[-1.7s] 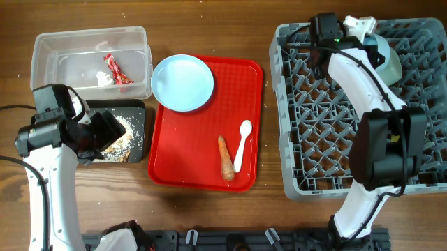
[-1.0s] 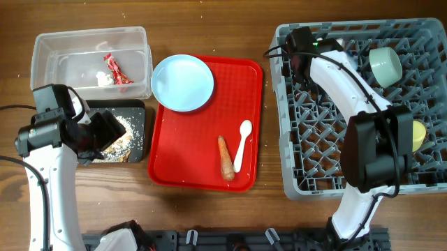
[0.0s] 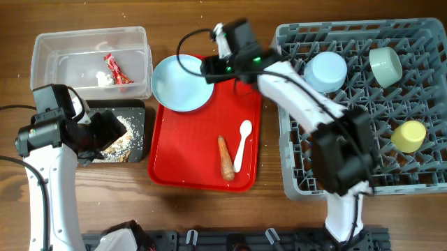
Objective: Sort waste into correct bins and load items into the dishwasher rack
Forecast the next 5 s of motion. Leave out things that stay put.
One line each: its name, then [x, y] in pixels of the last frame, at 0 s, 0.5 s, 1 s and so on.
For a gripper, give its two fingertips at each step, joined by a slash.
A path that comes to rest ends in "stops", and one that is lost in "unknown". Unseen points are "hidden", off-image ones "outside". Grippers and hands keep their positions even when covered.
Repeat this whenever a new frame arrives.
light blue plate: [182, 83] [181, 83] [206, 77] [299, 41] [353, 43] [360, 60] [360, 73] [366, 96] stops
robot's left gripper: [101, 147]/[124, 128] [101, 147]/[124, 127] [101, 147]/[124, 127] [101, 147]/[124, 127] [101, 147]/[124, 127] [101, 147]/[124, 127] [101, 147]/[124, 127] [100, 146]/[124, 126] [126, 139]/[153, 124] [192, 152]/[222, 145] [217, 162]/[232, 159]
robot's right gripper: [201, 69]/[223, 63] [205, 83]/[213, 82] [231, 75]/[231, 75] [341, 15]/[341, 15] [425, 49]/[425, 49] [398, 58]/[398, 58] [395, 86]/[396, 87] [383, 102]/[399, 105] [327, 87]/[358, 90] [312, 92]/[341, 93] [312, 93]/[340, 94]

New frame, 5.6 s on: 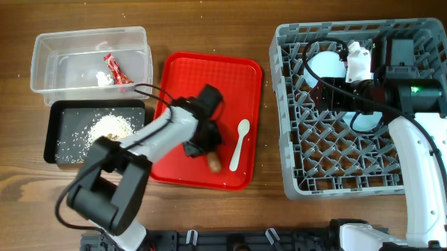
orange carrot: [211, 152] [123, 133] [86, 140] [87, 146] stops
white plastic spoon: [239, 144] [239, 144] [239, 144] [239, 144] [239, 144] [240, 144] [241, 144] [241, 144] [240, 143] [279, 96] [267, 117]
robot's left gripper: [209, 151]/[211, 151] [106, 121]/[108, 118] [82, 143]/[84, 140] [83, 151]/[91, 137] [70, 144]/[81, 125] [100, 136]/[117, 117] stops
robot's right gripper: [312, 93]/[340, 95] [312, 93]/[340, 95] [311, 93]/[339, 95] [260, 95]/[287, 91] [226, 114]/[252, 111] [228, 129]/[252, 131] [232, 132]/[252, 134] [240, 128]/[252, 129] [237, 126]/[248, 127] [273, 91]/[285, 91] [288, 88]/[304, 88]

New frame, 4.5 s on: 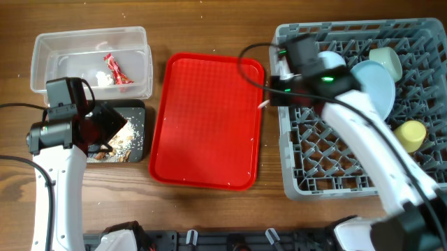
light blue plate: [367, 96] [367, 96] [367, 96] [368, 95] [374, 95] stops
white plastic spoon: [279, 96] [267, 117] [267, 117] [267, 117] [270, 116] [272, 116] [271, 116] [271, 115] hidden hidden [305, 105]
grey dishwasher rack: [364, 107] [364, 107] [364, 107] [365, 107] [370, 107] stops
yellow cup: [409, 136] [409, 136] [409, 136] [410, 136] [417, 134] stops
robot's right gripper: [273, 91]/[285, 91] [288, 88]/[304, 88] [260, 118]/[274, 116] [261, 126]/[275, 125] [272, 128]/[286, 127] [265, 129]/[280, 126] [266, 134]/[280, 132] [267, 134]/[276, 132] [270, 119]/[280, 118] [307, 107]/[319, 107] [301, 121]/[312, 120]

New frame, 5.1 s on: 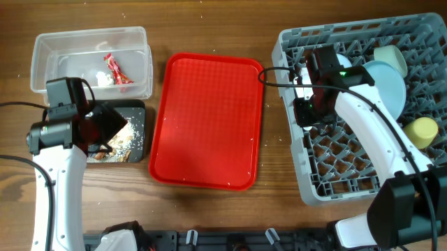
yellow cup: [420, 132] [420, 132] [417, 134] [411, 137] stops
robot's left gripper: [101, 138]/[120, 119] [101, 138]/[120, 119] [101, 138]/[120, 119] [103, 132]/[126, 114] [122, 148]/[158, 138] [114, 149]/[150, 139] [110, 153]/[147, 144] stops
robot's right gripper: [301, 121]/[311, 120] [298, 123]/[308, 122] [284, 122]/[293, 121] [284, 112]/[301, 112] [287, 85]/[314, 84] [299, 104]/[336, 101] [302, 111]/[340, 108] [307, 114]/[346, 111] [311, 122]/[349, 114] [303, 132]/[342, 123] [301, 134]/[339, 125]

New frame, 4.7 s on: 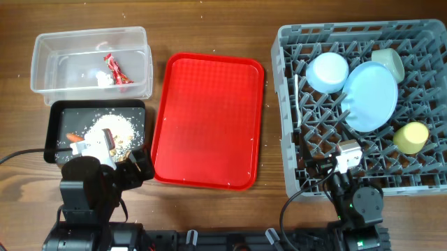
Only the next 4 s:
robot's left gripper: [110, 153]/[147, 144] [110, 153]/[147, 144] [110, 153]/[147, 144] [112, 149]/[149, 145] [115, 131]/[153, 132] [121, 131]/[160, 136] [123, 131]/[161, 136] [121, 132]/[158, 135] [120, 132]/[157, 134]

